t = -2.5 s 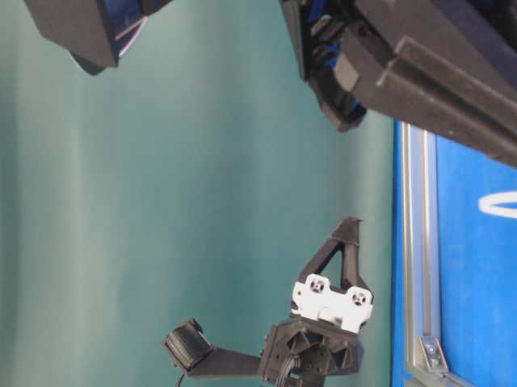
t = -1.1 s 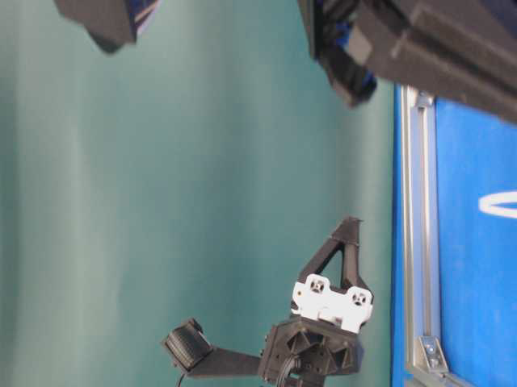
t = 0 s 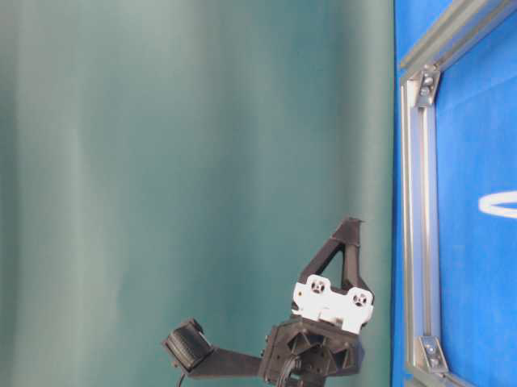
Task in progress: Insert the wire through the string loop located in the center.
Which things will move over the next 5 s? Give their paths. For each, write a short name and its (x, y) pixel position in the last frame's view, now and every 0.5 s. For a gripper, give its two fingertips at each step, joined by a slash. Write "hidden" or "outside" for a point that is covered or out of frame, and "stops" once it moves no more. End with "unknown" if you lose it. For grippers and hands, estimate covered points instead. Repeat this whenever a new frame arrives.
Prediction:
black USB cable: hidden (494, 117) (494, 119) (493, 119) (492, 119) (492, 119) (495, 121) (505, 173) (510, 206) (510, 211) (510, 211)
left gripper: (351, 219)/(358, 220) (354, 219)/(360, 221) (354, 219)/(360, 221) (354, 219)/(360, 221) (354, 219)/(360, 221) (354, 219)/(360, 221) (354, 219)/(360, 221) (354, 219)/(361, 221) (355, 219)/(362, 221) (368, 221)/(375, 223) (424, 237)/(434, 240)
right gripper: outside (477, 59)/(487, 50) (476, 60)/(487, 52) (475, 61)/(486, 52) (474, 61)/(486, 52) (474, 61)/(486, 52) (477, 63)/(488, 54) (491, 133)/(502, 126) (499, 181)/(510, 173) (498, 190)/(510, 182) (498, 190)/(510, 182)

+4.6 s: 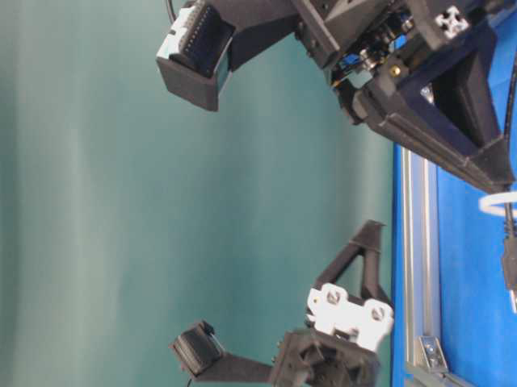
left gripper: (372, 222)/(380, 224) (434, 239)/(443, 243) (455, 253)/(467, 257) (452, 254)/(485, 263) (490, 257)/(508, 266) (505, 259)/(515, 267) (506, 258)/(515, 267) (507, 258)/(515, 267) (507, 258)/(515, 265) (507, 257)/(515, 263) (507, 257)/(515, 260)

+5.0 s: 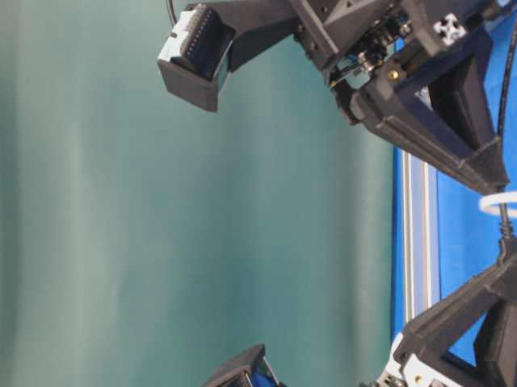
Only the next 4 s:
black USB cable: (504, 206) (507, 215) (507, 233) (505, 305) (515, 374) hidden hidden hidden hidden
right gripper: (492, 192)/(504, 184) (477, 190)/(515, 176) (477, 190)/(515, 175) (475, 190)/(515, 174) (468, 188)/(515, 175) (472, 187)/(515, 171) (462, 185)/(508, 168) (401, 171)/(447, 151) (325, 155)/(352, 130)

